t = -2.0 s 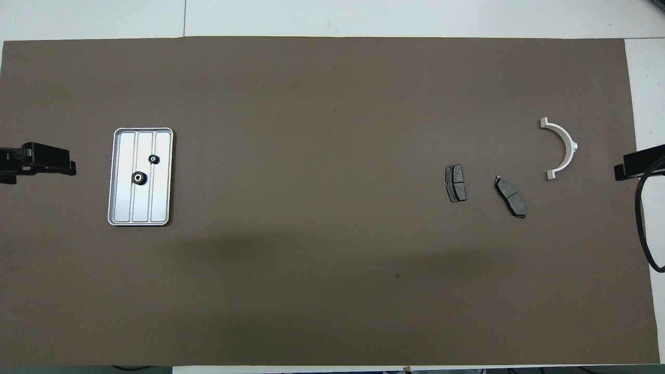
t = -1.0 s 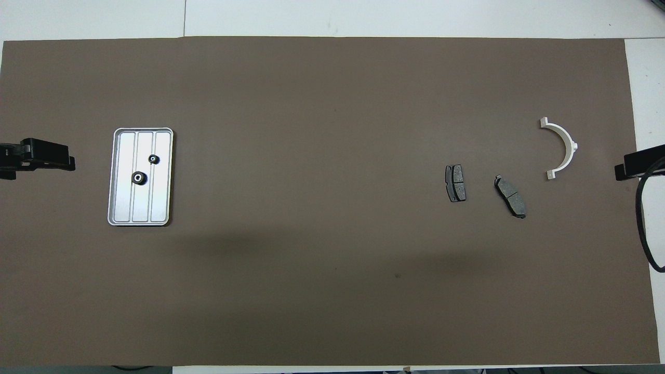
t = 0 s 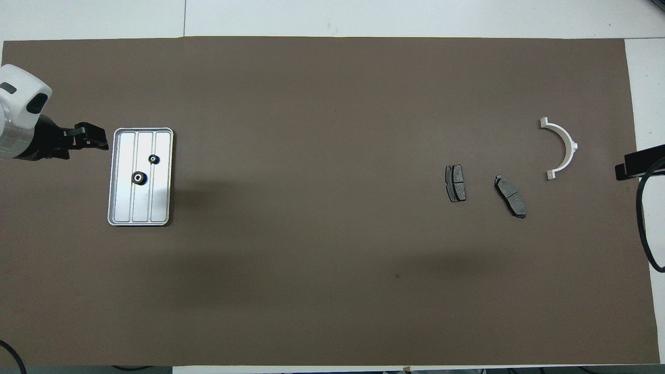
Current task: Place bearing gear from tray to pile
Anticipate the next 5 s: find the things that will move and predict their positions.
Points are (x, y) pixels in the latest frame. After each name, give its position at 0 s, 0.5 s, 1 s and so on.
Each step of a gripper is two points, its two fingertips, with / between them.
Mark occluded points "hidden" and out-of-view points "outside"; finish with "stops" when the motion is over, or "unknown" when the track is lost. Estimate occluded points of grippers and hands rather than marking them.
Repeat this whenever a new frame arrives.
larger black bearing gear: (139, 178) (139, 178) (139, 178) (139, 178) (139, 178) (139, 177) (137, 174) (140, 165) (199, 161) hidden hidden
robot's left gripper: (102, 143)/(64, 152) (130, 164)/(102, 169) (142, 168)/(115, 172) (145, 173)/(120, 176) (146, 174)/(123, 176) (142, 174)/(129, 175) (138, 170)/(125, 172) (163, 158)/(148, 161) (225, 155)/(212, 162) (293, 162)/(282, 169) (294, 152)/(283, 159)
robot's right gripper: outside/(622, 172) outside/(622, 172) outside/(621, 172) outside/(620, 172) outside/(618, 173) outside/(613, 173) outside/(606, 173) (659, 168)/(598, 170) (629, 156)/(569, 157) (583, 153)/(525, 157) (531, 158)/(474, 169)

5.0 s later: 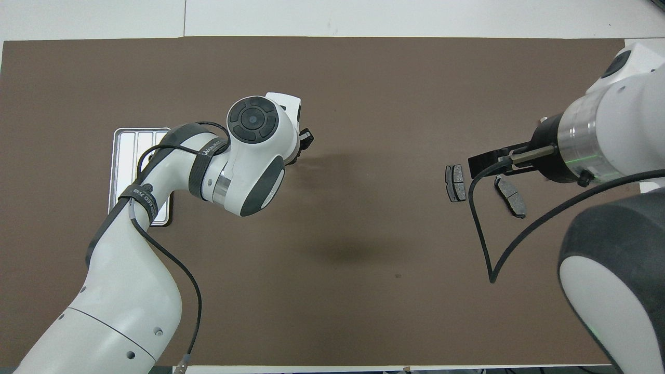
robot's left gripper: (294, 152)/(283, 159) (295, 155)/(284, 162) (297, 156)/(282, 165) (285, 149)/(257, 166) (215, 134)/(190, 144) (164, 137)/(137, 143) (164, 153)/(141, 157) (162, 158)/(142, 162) (157, 159)/(138, 162) (157, 158)/(142, 161) (156, 158)/(144, 160)
robot's right gripper: (535, 157)/(477, 168) (490, 173)/(433, 181) (482, 169)/(426, 176) (481, 169)/(425, 176) (449, 161)/(397, 167) (405, 161)/(357, 165) (363, 175)/(320, 184) (363, 167)/(322, 172) (376, 132)/(334, 136) (332, 159)/(292, 164) (334, 166)/(294, 168)

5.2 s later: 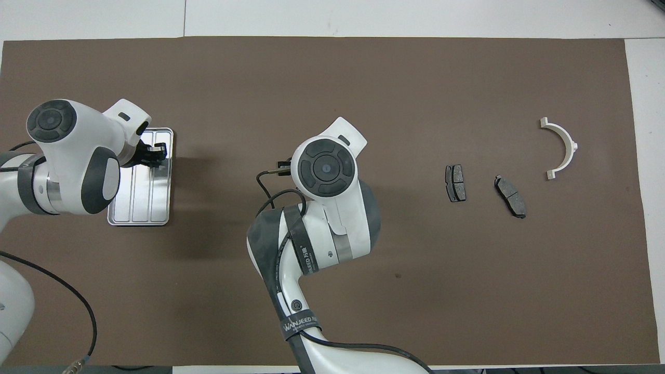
smaller black bearing gear: (154, 159) (151, 155) (153, 152) (164, 153) (161, 154) (161, 154) (161, 154) (161, 154) (161, 154) (166, 151) (198, 144)
robot's left gripper: (155, 157)/(146, 159) (156, 152)/(147, 154) (156, 152)/(147, 156) (166, 151)/(158, 156) (162, 150)/(154, 156) (163, 150)/(154, 156) (163, 150)/(155, 156) (163, 150)/(155, 156) (163, 150)/(155, 156) (164, 150)/(156, 155) (191, 139)/(183, 145)
robot's right gripper: (340, 149)/(301, 147) (329, 124)/(289, 119) (311, 140)/(273, 135) (310, 164)/(274, 161) (317, 168)/(281, 166) (318, 164)/(283, 161) (307, 165)/(271, 163) (302, 164)/(281, 163) (297, 164)/(282, 163) (310, 153)/(295, 151) (338, 130)/(320, 128)

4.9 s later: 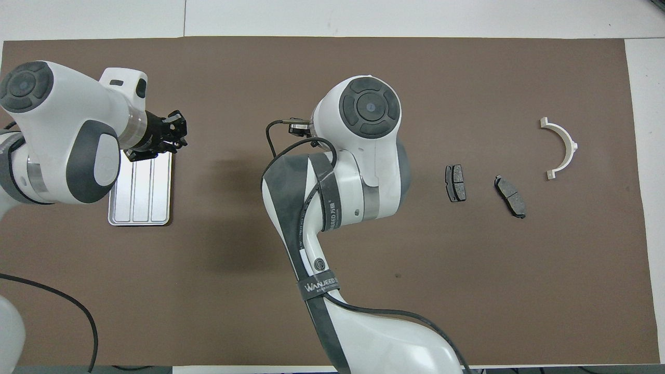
smaller black bearing gear: (180, 143) (262, 144) hidden hidden hidden hidden hidden (325, 179) stops
robot's left gripper: (179, 141)/(171, 147) (270, 141)/(262, 148) (336, 153)/(329, 160) (335, 168)/(328, 173) (330, 172)/(323, 178) (328, 175)/(321, 180) (326, 166)/(306, 182) (275, 119)/(244, 148) (169, 105)/(131, 135) (68, 133)/(17, 161) (50, 166)/outside
robot's right gripper: (326, 136)/(309, 134) (417, 104)/(398, 102) (548, 103)/(527, 104) (640, 102)/(618, 105) (599, 126)/(580, 128) (578, 149)/(561, 150) (571, 159)/(554, 160) (564, 150)/(547, 150) (537, 131)/(521, 132) (524, 140)/(509, 141) (516, 155)/(501, 156)

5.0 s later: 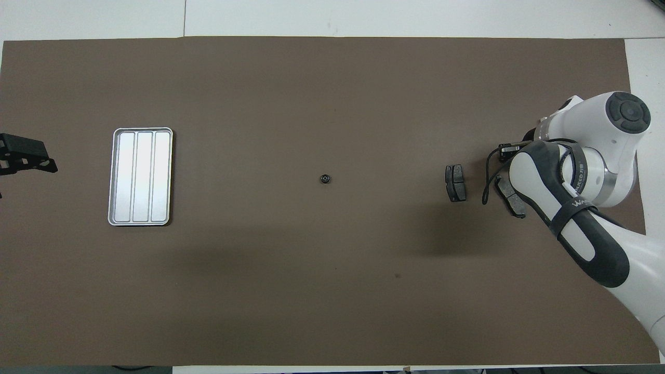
robot's left gripper: (48, 166)/outside (53, 154)/(2, 179) (68, 150)/(18, 174) (68, 155)/(18, 177) (69, 159)/(16, 177) (62, 162)/(8, 175) (64, 168)/(5, 174) stops
robot's right gripper: (516, 155)/(502, 156) (522, 155)/(497, 157) (527, 149)/(490, 151) (482, 130)/(438, 131) (404, 146)/(357, 146) (369, 155)/(326, 155) (348, 162)/(309, 163) (354, 160)/(318, 162) (341, 170)/(305, 172) (346, 174)/(314, 175) (338, 179)/(309, 180)

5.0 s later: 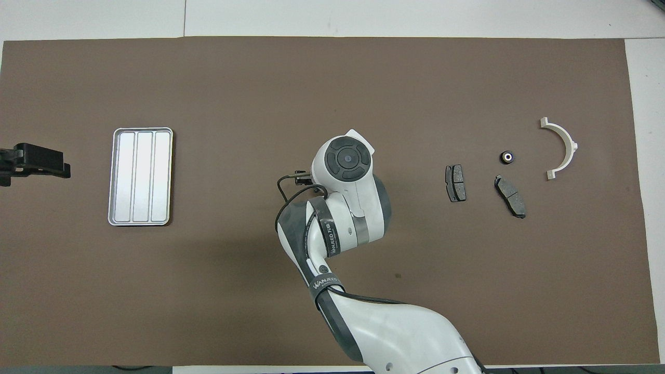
robot's left gripper: (63, 171)/(6, 179) (66, 162)/(10, 171) (67, 162)/(12, 171) (73, 163)/(18, 170) stops
robot's right gripper: (338, 179)/(309, 180) (330, 179)/(318, 179) (328, 179)/(319, 179) (352, 153)/(342, 152) (419, 116)/(408, 114) (480, 110)/(469, 110) (503, 131)/(492, 132) (489, 149)/(479, 150) (496, 150)/(486, 151) (492, 151)/(483, 151) (488, 150)/(479, 151)

